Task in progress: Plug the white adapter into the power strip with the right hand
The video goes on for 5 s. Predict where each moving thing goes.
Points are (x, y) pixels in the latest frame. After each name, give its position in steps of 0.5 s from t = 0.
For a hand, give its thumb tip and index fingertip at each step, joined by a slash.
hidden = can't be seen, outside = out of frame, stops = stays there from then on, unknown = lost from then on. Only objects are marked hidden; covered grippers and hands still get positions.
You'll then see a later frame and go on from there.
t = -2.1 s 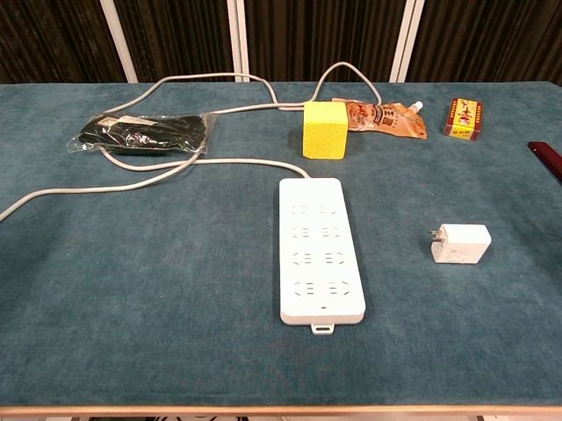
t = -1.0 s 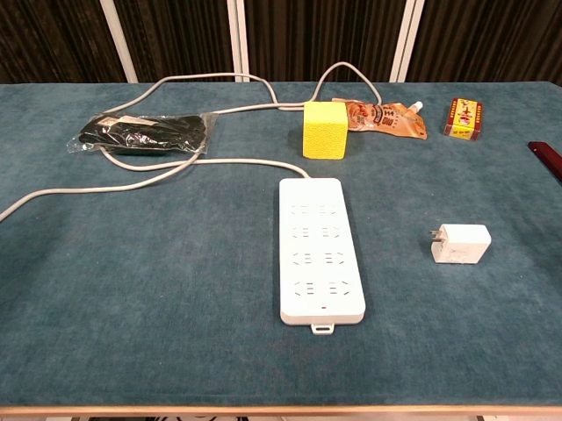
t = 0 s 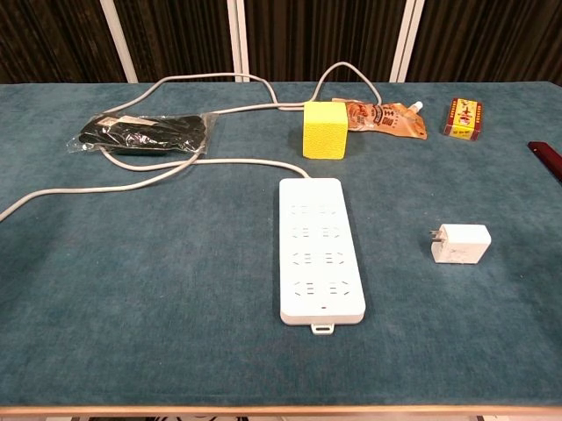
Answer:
white adapter: (460, 244) (460, 244) (460, 244) (460, 244) (460, 244) (454, 241) (443, 239) (433, 239) stops
right robot hand: outside (560, 294)/(517, 220) (560, 305)/(519, 232) (555, 312)/(502, 239) (540, 308)/(490, 236) (527, 305)/(479, 233) (515, 303)/(466, 230) (504, 300)/(454, 225) (504, 269)/(455, 186) (478, 252)/(440, 170) (451, 253)/(427, 189)

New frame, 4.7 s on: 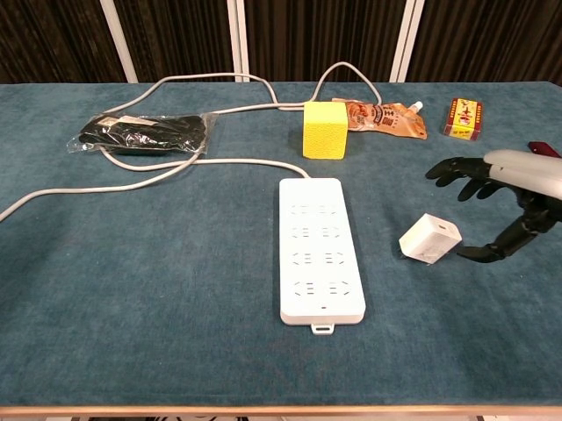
white adapter: (430, 239) (430, 239) (431, 239) (430, 242) (426, 239) (423, 232) (412, 214) (388, 200) (375, 213) (357, 196) (340, 185)
right robot hand: (459, 253)/(428, 175) (446, 253)/(427, 199) (436, 253)/(426, 218) (431, 253)/(426, 222) (425, 249)/(423, 219) (423, 241)/(419, 212) (412, 223)/(407, 194) (389, 209)/(383, 180) (374, 220)/(366, 191) (354, 202)/(348, 174) (336, 189)/(331, 163)

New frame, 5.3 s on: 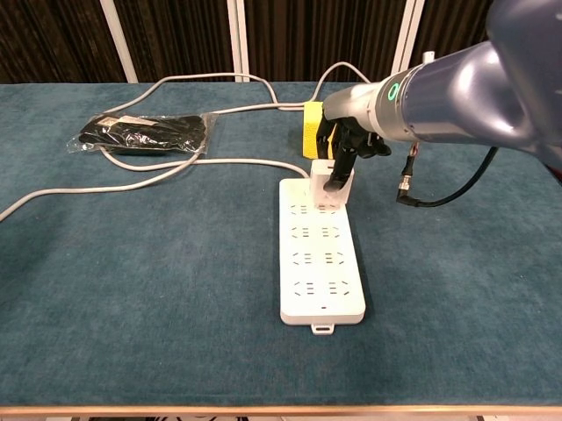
white adapter: (332, 182) (335, 182) (339, 183) (338, 188) (337, 190) (342, 188) (342, 189) (340, 190) (333, 193) stops
right robot hand: (328, 187)/(323, 161) (331, 187)/(325, 161) (336, 189)/(330, 162) (335, 192)/(328, 166) (335, 193)/(328, 166) (339, 192)/(331, 164) (340, 193)/(331, 166) (336, 196)/(328, 168) (330, 200)/(321, 172) (328, 202)/(319, 175) (327, 204)/(318, 176)

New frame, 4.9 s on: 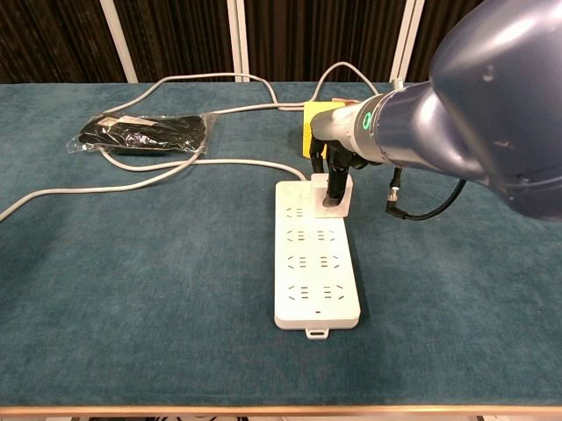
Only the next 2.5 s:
right robot hand: (328, 203)/(319, 175) (326, 207)/(316, 177) (324, 210)/(312, 179) (328, 206)/(311, 170) (352, 185)/(323, 133) (373, 163)/(338, 96)

